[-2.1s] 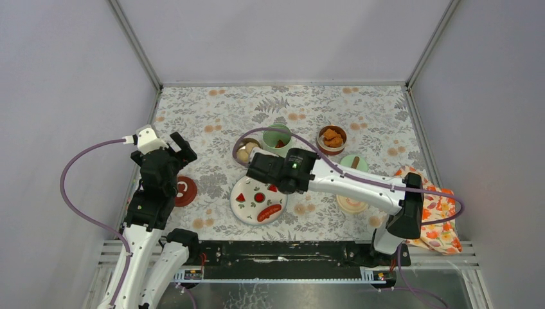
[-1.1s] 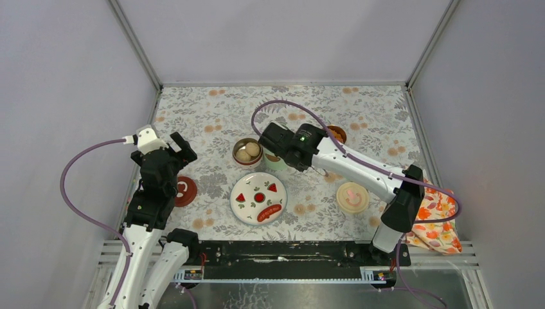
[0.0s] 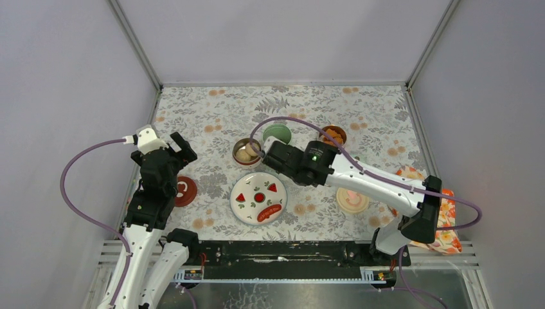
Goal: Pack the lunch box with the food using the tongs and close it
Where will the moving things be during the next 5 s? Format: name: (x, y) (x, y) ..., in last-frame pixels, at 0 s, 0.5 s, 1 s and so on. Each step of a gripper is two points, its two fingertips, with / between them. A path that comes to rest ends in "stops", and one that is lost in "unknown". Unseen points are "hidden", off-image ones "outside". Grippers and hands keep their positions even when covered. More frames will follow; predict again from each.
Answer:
robot's right gripper: (304, 172)/(309, 165) (304, 203)/(306, 195) (303, 222)/(303, 213) (302, 219)/(302, 211) (302, 212)/(302, 203) (301, 214)/(302, 206) (296, 209)/(297, 204) (289, 196)/(291, 191) (288, 168)/(291, 163) (301, 150)/(305, 146) (296, 157)/(301, 152)

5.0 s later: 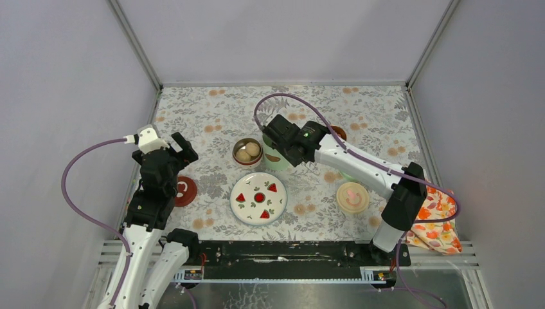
metal tongs with black tips: hidden (295, 152) (301, 142) (305, 156) (309, 173) (310, 179) stops
green lid with brown strap: (353, 166) (353, 166) (353, 166) (353, 166) (353, 166) (353, 166) (353, 166) (353, 166) (353, 166) (346, 153) (335, 130)
robot's left gripper: (163, 153)/(187, 142) (163, 153)/(188, 142) (164, 153)/(188, 142) (164, 153)/(188, 142) (166, 152)/(190, 142) (167, 152)/(191, 142) (169, 152)/(194, 142) (175, 144)/(200, 137) (180, 145)/(204, 138) (187, 144)/(211, 138) (207, 130)/(231, 125)
robot's right gripper: (296, 157)/(301, 152) (295, 156)/(301, 151) (305, 146)/(312, 142) (318, 164)/(326, 162) (310, 183)/(319, 182) (306, 183)/(321, 182) (333, 158)/(349, 161) (352, 162)/(364, 166) (350, 163)/(357, 165) (355, 160)/(356, 161) (343, 127)/(344, 127)

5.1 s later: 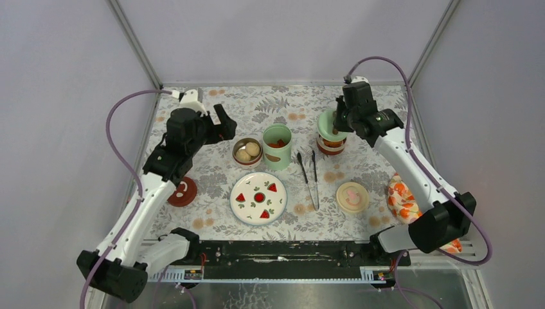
green lid with brown strap: (333, 125) (296, 129) (283, 133) (278, 136) stops
robot's left gripper: (211, 126)/(234, 122) (228, 129)/(249, 125) (238, 134)/(257, 128) (242, 136)/(261, 129) (246, 138)/(263, 131) (247, 138)/(264, 131) (250, 137)/(266, 131) (254, 136)/(268, 131) (258, 134)/(270, 130) stops
robot's right gripper: (336, 123)/(337, 123) (295, 126)/(296, 126) (280, 131)/(280, 131) (276, 133)/(277, 133) (276, 134)/(277, 133) (277, 132)/(277, 132) (278, 132)/(279, 131) (278, 132)/(279, 132) (276, 133)/(282, 132) (278, 137)/(286, 134) (277, 138)/(287, 134)

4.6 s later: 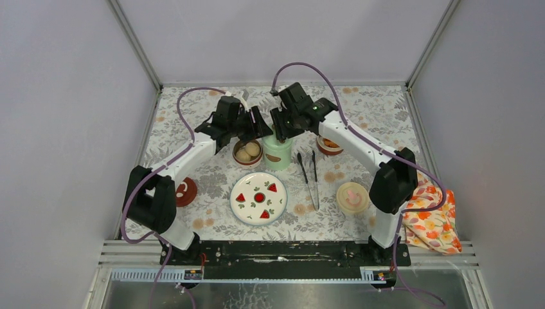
robot's left gripper: (259, 134)/(270, 130) (261, 135)/(270, 132) (260, 134)/(269, 131) (262, 133)/(271, 130) (262, 133)/(271, 131) (262, 136)/(270, 133) (262, 137)/(271, 134) (264, 135)/(273, 132) (266, 135)/(275, 132) (263, 135)/(278, 131) (244, 140)/(263, 133)
robot's right gripper: (278, 137)/(287, 134) (274, 138)/(284, 133) (273, 138)/(284, 133) (275, 133)/(285, 130) (274, 139)/(285, 134) (274, 141)/(285, 135) (275, 141)/(285, 136) (275, 142)/(287, 136) (280, 143)/(290, 138) (279, 144)/(293, 138) (289, 156)/(304, 150)

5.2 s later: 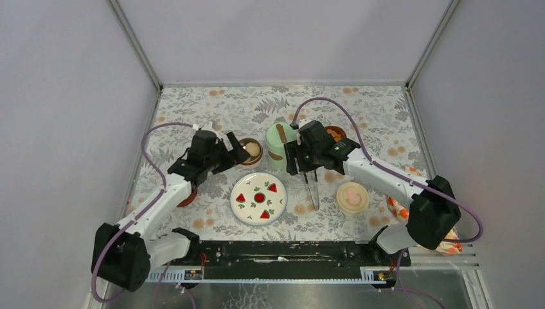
green lid with brown strap: (281, 135) (280, 130) (284, 117) (285, 113) stops
tall green lunch container: (281, 148) (280, 143) (283, 131) stops
metal bowl with pale buns: (248, 153) (248, 153) (248, 153) (248, 153) (249, 152) (250, 152) (266, 158) (286, 166) (292, 170) (295, 172) (296, 173)
robot's left gripper: (231, 162)/(249, 154) (224, 175)/(242, 166) (225, 176)/(243, 167) (222, 166)/(238, 156) (231, 156)/(239, 152) (234, 154)/(236, 153) (246, 155)/(247, 155) (269, 162)/(271, 162) (275, 170)/(284, 170) (278, 196)/(295, 200) (284, 221)/(301, 228)
robot's right gripper: (288, 169)/(303, 164) (276, 155)/(290, 153) (285, 134)/(300, 135) (313, 155)/(333, 156) (324, 176)/(345, 175) (303, 197)/(320, 191) (300, 199)/(316, 193) (309, 189)/(327, 185) (314, 189)/(334, 187) (321, 186)/(343, 184) (330, 183)/(355, 184)

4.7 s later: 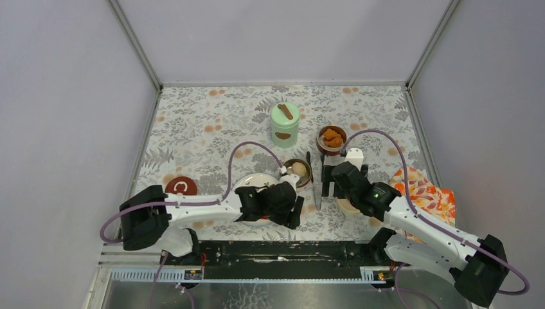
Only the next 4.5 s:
white plate with watermelon pattern: (258, 198) (246, 190) (224, 179) (203, 170) stops
cream lid with pink center: (353, 198) (353, 198) (353, 198) (353, 198) (353, 198) (353, 198) (351, 197) (338, 194) (332, 191) (330, 188)
dark red round lid: (182, 191) (182, 191) hidden hidden hidden hidden (163, 194) hidden hidden (163, 194)
robot's left gripper: (283, 215)/(299, 221) (280, 212)/(297, 217) (233, 179)/(250, 176) (258, 165)/(274, 163) (276, 168)/(286, 167) (272, 167)/(277, 167) (267, 171)/(272, 171) (260, 165)/(270, 165) (254, 165)/(267, 164) (251, 168)/(265, 166)
robot's right gripper: (325, 184)/(349, 184) (332, 183)/(357, 185) (334, 181)/(358, 185) (335, 180)/(359, 184) (341, 179)/(364, 186) (353, 182)/(374, 195) (351, 190)/(371, 204) (336, 186)/(349, 195) (341, 193)/(349, 198) (343, 194)/(345, 195)

